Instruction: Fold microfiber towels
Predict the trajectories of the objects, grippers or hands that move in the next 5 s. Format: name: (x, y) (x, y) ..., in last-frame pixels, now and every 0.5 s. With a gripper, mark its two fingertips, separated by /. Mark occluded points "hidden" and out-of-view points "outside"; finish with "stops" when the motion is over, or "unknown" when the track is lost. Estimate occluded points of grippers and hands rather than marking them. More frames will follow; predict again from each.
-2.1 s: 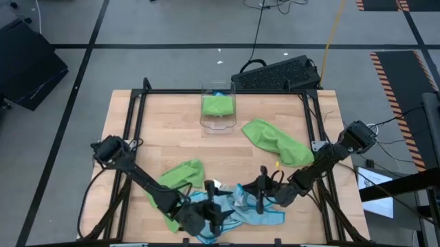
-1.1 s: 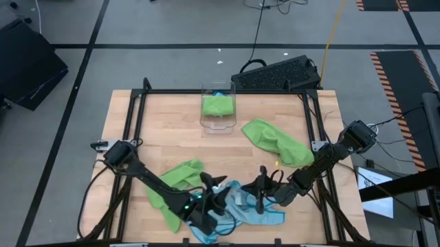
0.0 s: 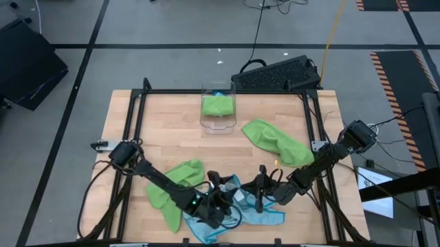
robot's left gripper: (234, 176)/(237, 188) (233, 177)/(235, 184) (233, 177)/(234, 182) (225, 176)/(227, 182) (227, 172)/(231, 183) (233, 174)/(235, 182) (232, 183)/(232, 183) (224, 189)/(224, 189) (222, 188)/(222, 188) (217, 185)/(217, 185) (217, 185)/(217, 185)
robot's right gripper: (240, 187)/(240, 187) (239, 191)/(239, 191) (240, 192)/(240, 192) (240, 192)/(240, 192) (240, 192)/(240, 192) (240, 192)/(240, 192) (240, 192)/(240, 192) (243, 203)/(243, 194) (254, 212)/(252, 202) (264, 206)/(264, 195) (271, 207)/(271, 197)

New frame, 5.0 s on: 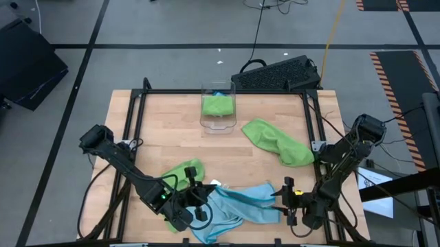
light blue microfiber towel: (248, 204) (248, 204) (248, 203) (248, 202) (248, 202) (246, 203) (242, 208) (241, 204) (242, 186) (243, 176) (244, 171)
robot's left gripper: (217, 185)/(217, 185) (217, 185)/(217, 185) (218, 184)/(218, 185) (218, 184)/(218, 185) (218, 184)/(218, 185) (218, 186)/(218, 186) (209, 203)/(209, 204) (200, 178)/(200, 179) (206, 154)/(206, 154) (207, 133)/(207, 133) (207, 144)/(207, 144)
robot's right gripper: (271, 207)/(271, 197) (271, 204)/(271, 194) (272, 203)/(272, 193) (274, 194)/(275, 188) (275, 192)/(275, 192) (272, 194)/(272, 194) (282, 205)/(282, 205) (296, 190)/(296, 190) (276, 169)/(276, 169) (281, 150)/(281, 150) (287, 141)/(288, 140)

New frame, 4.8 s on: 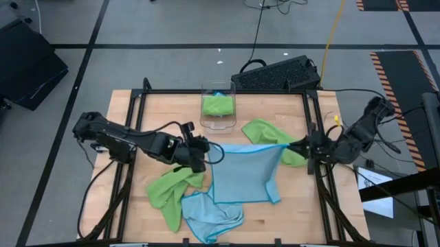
light blue microfiber towel: (245, 172) (243, 171) (241, 170) (241, 171) (241, 171) (241, 172) (241, 172) (242, 172) (244, 173) (246, 176) (248, 182)
robot's left gripper: (207, 143)/(207, 143) (208, 135)/(208, 135) (212, 141)/(212, 142) (214, 137)/(214, 138) (213, 137)/(214, 138) (214, 137)/(214, 137) (214, 137)/(215, 138) (215, 138)/(215, 139) (214, 139)/(214, 140) (217, 154)/(217, 155) (216, 148)/(216, 148)
robot's right gripper: (286, 145)/(286, 145) (284, 139)/(284, 138) (278, 141)/(278, 140) (275, 147)/(279, 141) (277, 179)/(278, 174) (272, 198)/(271, 192) (268, 198)/(267, 191) (268, 192)/(268, 191) (280, 183)/(280, 182) (281, 193)/(281, 193) (288, 197)/(290, 193)

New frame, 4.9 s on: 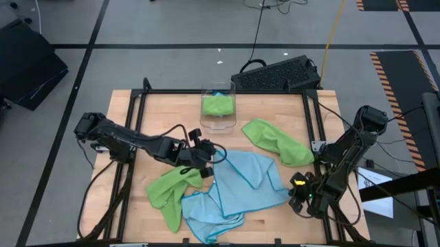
robot's right gripper: (289, 194)/(290, 191) (285, 198)/(287, 194) (278, 205)/(278, 200) (280, 201)/(280, 196) (282, 198)/(282, 197) (296, 185)/(296, 185) (298, 191)/(300, 188) (291, 197)/(292, 194) (285, 197)/(285, 197) (288, 182)/(288, 182) (290, 181)/(290, 181)

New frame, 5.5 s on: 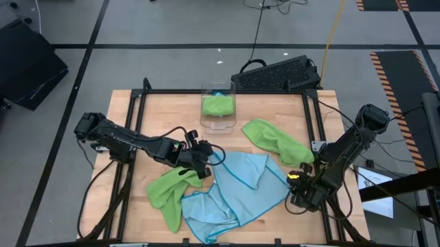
robot's left gripper: (212, 151)/(212, 151) (212, 151)/(213, 151) (212, 152)/(212, 152) (209, 167)/(209, 167) (210, 160)/(210, 161) stops
robot's right gripper: (288, 187)/(290, 181) (295, 184)/(295, 183) (305, 175)/(305, 175) (285, 183)/(287, 178) (264, 188)/(264, 182) (256, 186)/(256, 181) (255, 188)/(255, 183) (251, 179)/(251, 177) (247, 159)/(247, 159) (250, 170)/(251, 163) (240, 170)/(242, 163)

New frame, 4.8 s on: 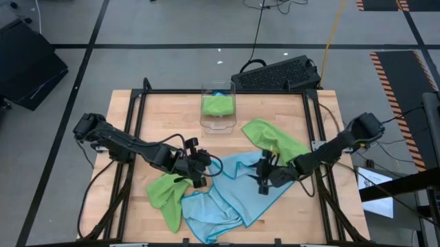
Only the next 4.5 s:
light blue microfiber towel: (252, 185) (252, 185) (252, 185) (252, 185) (249, 183) (243, 182) (238, 183) (234, 182) stops
robot's left gripper: (211, 160)/(211, 161) (211, 160)/(211, 160) (211, 160)/(211, 161) (211, 160)/(211, 160) (205, 163)/(205, 164) (201, 195)/(201, 195) (202, 200)/(202, 200) (191, 199)/(191, 199) (190, 196)/(190, 196) (191, 192)/(191, 193)
robot's right gripper: (246, 174)/(247, 166) (239, 167)/(240, 160) (238, 167)/(237, 160) (238, 162)/(238, 158) (240, 141)/(240, 141) (233, 129)/(233, 129) (224, 139)/(224, 139) (209, 135)/(209, 134) (221, 132)/(222, 125) (252, 177)/(252, 171)

